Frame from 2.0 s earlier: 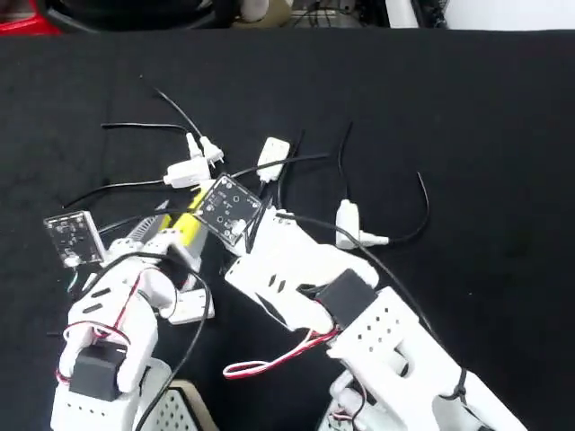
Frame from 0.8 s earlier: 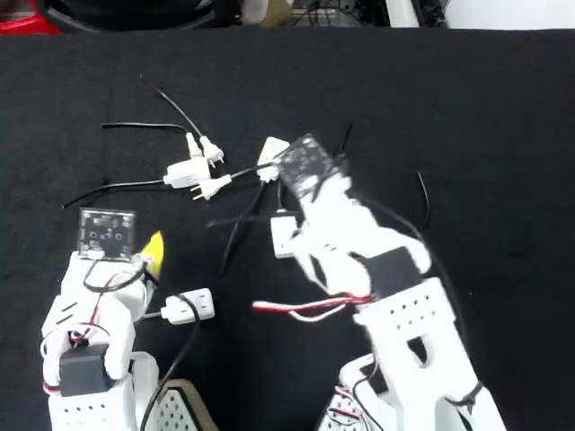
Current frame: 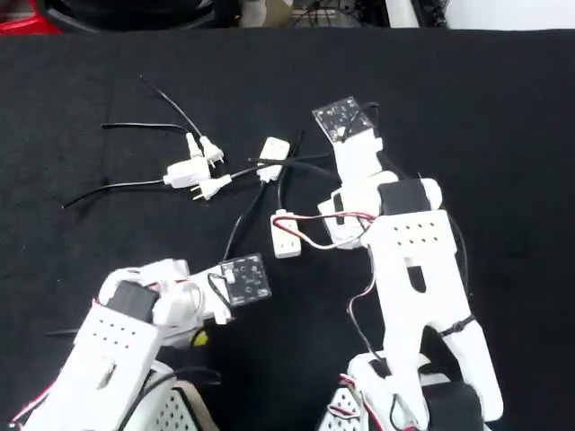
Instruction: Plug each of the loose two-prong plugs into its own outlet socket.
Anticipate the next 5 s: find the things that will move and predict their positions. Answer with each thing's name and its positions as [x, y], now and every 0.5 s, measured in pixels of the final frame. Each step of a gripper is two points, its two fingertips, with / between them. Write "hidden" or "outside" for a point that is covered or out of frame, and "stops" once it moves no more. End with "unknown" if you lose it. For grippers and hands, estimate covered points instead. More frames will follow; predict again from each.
white outlet socket with black cord: hidden hidden hidden hidden hidden [205, 280] [205, 282] [214, 283] [235, 285] [270, 285] [347, 275]
left gripper: [202, 339]/[195, 292] [192, 330]/[187, 291] [204, 305]/[187, 284] [173, 284]/[150, 269] [141, 263]/[114, 253] [122, 255]/[92, 248] [122, 262]/[93, 254] [123, 262]/[94, 254] [123, 263]/[95, 255] [125, 264]/[96, 256] [136, 258]/[106, 250]
right gripper: [343, 214]/[358, 208] [343, 214]/[358, 208] [343, 215]/[358, 209] [300, 232]/[314, 223] [257, 248]/[269, 238] [222, 268]/[233, 255] [210, 282]/[219, 269] [218, 280]/[229, 267] [237, 279]/[248, 266] [269, 274]/[281, 262] [343, 260]/[361, 250]

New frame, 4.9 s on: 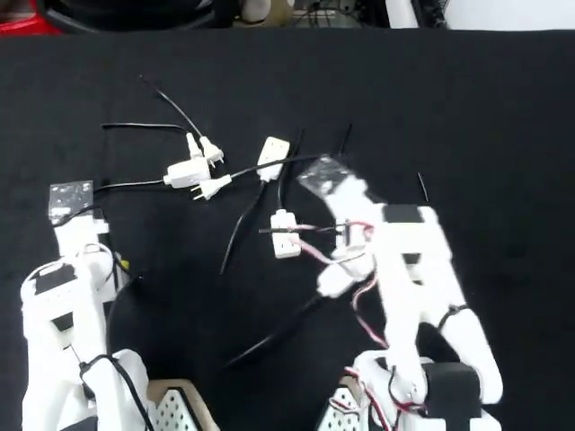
white outlet socket with black cord: [341, 277] [372, 271] hidden hidden hidden hidden hidden hidden hidden [379, 275] [379, 275]
white outlet socket with black cord: [285, 234] [285, 234] [285, 234] [285, 234] hidden hidden hidden [293, 255] hidden hidden hidden
left gripper: [127, 263]/[97, 255] [172, 237]/[141, 231] [147, 249]/[118, 243] [133, 257]/[104, 250] [133, 257]/[104, 250] [133, 257]/[104, 250] [130, 257]/[102, 250] [120, 261]/[92, 254] [78, 275]/[52, 272] [36, 290]/[12, 289] [37, 296]/[13, 294]
right gripper: [339, 261]/[354, 252] [360, 255]/[387, 242] [305, 233]/[331, 221] [271, 226]/[297, 213] [271, 239]/[296, 226] [271, 253]/[295, 239] [276, 256]/[301, 242] [274, 263]/[298, 249] [243, 289]/[257, 268] [211, 315]/[217, 286] [207, 281]/[215, 265]

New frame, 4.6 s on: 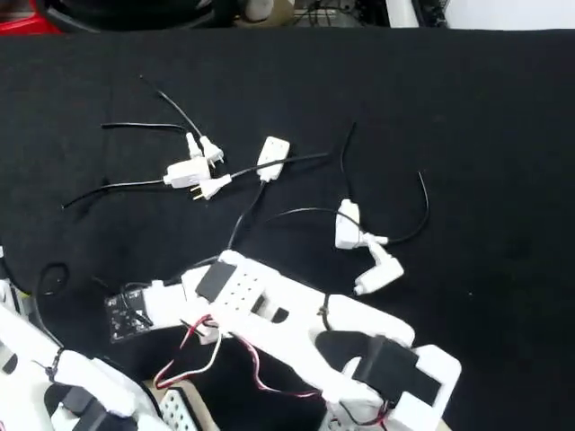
left gripper: [28, 293]/[4, 293] [40, 297]/[15, 295] [52, 301]/[26, 297] [61, 304]/[34, 298] [65, 300]/[37, 294] [68, 297]/[40, 292] [70, 296]/[42, 290] [70, 295]/[42, 290] [70, 295]/[42, 290] [82, 282]/[54, 277] [98, 266]/[68, 261]
right gripper: [205, 320]/[208, 290] [208, 271]/[217, 258] [211, 223]/[226, 227] [212, 183]/[231, 200] [210, 179]/[229, 197] [212, 177]/[229, 196] [213, 176]/[229, 196] [209, 175]/[225, 195] [201, 175]/[215, 194] [214, 178]/[226, 193] [233, 181]/[243, 192]

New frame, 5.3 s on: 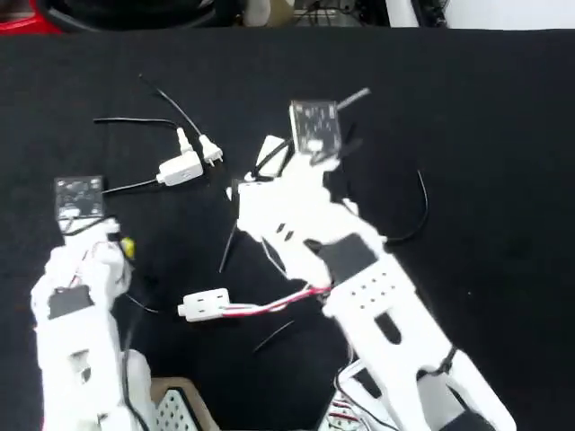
white two-prong plug with black cord: [243, 187] [232, 179] [217, 206] [212, 208] [207, 211] [197, 223] [187, 222] [234, 226] [278, 264] [281, 284] [287, 286]
left gripper: [129, 239]/[97, 235] [193, 225]/[156, 218] [202, 216]/[166, 211] [198, 220]/[162, 215] [194, 223]/[157, 219] [191, 232]/[157, 224] [180, 221]/[145, 216] [175, 242]/[143, 235] [140, 252]/[111, 248] stops
right gripper: [234, 181]/[241, 195] [229, 166]/[231, 189] [217, 193]/[217, 215] [211, 196]/[212, 218] [205, 199]/[207, 221] [194, 212]/[198, 233] [189, 215]/[190, 236] [227, 224]/[236, 238] [269, 262]/[286, 259] [271, 278]/[290, 274] [273, 279]/[296, 274]

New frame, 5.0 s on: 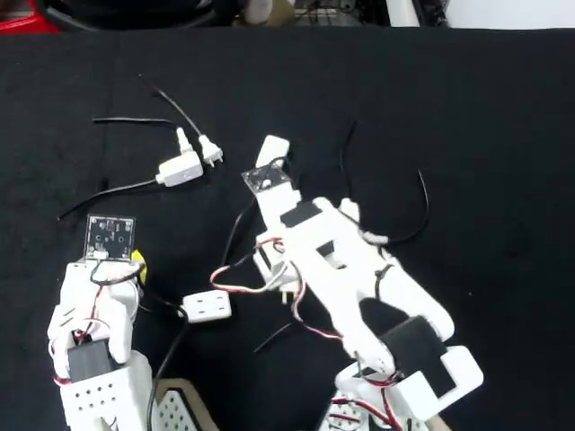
white two-prong plug with black cord: [287, 286] [295, 300] [298, 310] [297, 311] [296, 306] [284, 297] [257, 277] [193, 226] [193, 204] [213, 232] [244, 235]
left gripper: [137, 250]/[109, 246] [137, 250]/[109, 246] [137, 250]/[109, 246] [137, 250]/[109, 246] [137, 250]/[109, 246] [137, 250]/[109, 246] [137, 248]/[108, 245] [142, 238]/[109, 235] [173, 218]/[135, 215] [175, 207]/[137, 207] [160, 237]/[125, 229]
right gripper: [273, 279]/[296, 274] [277, 290]/[301, 281] [278, 299]/[303, 287] [280, 304]/[303, 289] [285, 305]/[303, 294] [274, 297]/[290, 287] [246, 280]/[262, 270] [183, 236]/[199, 225] [177, 205]/[198, 197] [199, 228]/[215, 222] [248, 233]/[263, 226]

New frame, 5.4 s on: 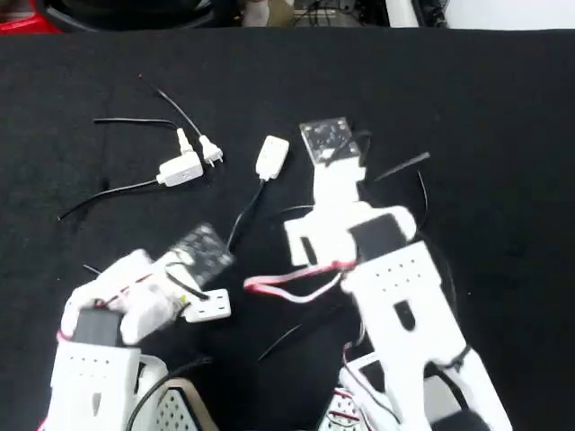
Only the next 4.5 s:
white outlet socket with black cord: [206, 306] hidden hidden hidden [199, 277] [198, 277] [196, 279] [196, 278] [198, 288] [242, 289]
left gripper: [184, 302]/[162, 272] [195, 314]/[182, 282] [205, 319]/[197, 286] [210, 297]/[190, 272] [205, 290]/[178, 261] [169, 274]/[140, 256] [146, 282]/[117, 275] [147, 287]/[119, 279] stops
right gripper: [316, 234]/[332, 230] [332, 230]/[348, 227] [344, 227]/[360, 224] [342, 227]/[358, 224] [315, 236]/[331, 231] [232, 269]/[246, 259] [199, 281]/[212, 269] [199, 278]/[212, 266] [200, 284]/[212, 273] [241, 276]/[255, 266]

